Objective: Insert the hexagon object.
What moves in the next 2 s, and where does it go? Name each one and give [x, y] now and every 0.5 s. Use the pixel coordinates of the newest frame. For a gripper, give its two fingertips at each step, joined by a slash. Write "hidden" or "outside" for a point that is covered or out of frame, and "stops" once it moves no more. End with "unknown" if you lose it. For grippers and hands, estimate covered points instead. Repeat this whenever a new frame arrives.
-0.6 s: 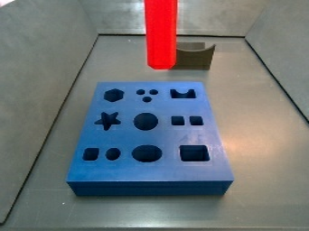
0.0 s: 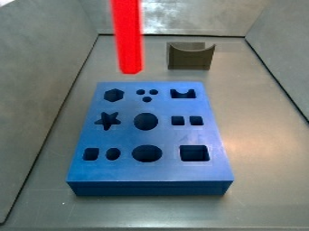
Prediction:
red hexagonal peg: [127, 25] [108, 38] [98, 51] [100, 58] [105, 59]
robot gripper: outside [94, 10]/[117, 14] [84, 26]/[107, 34] [87, 35]/[109, 42] [93, 36]/[114, 44]

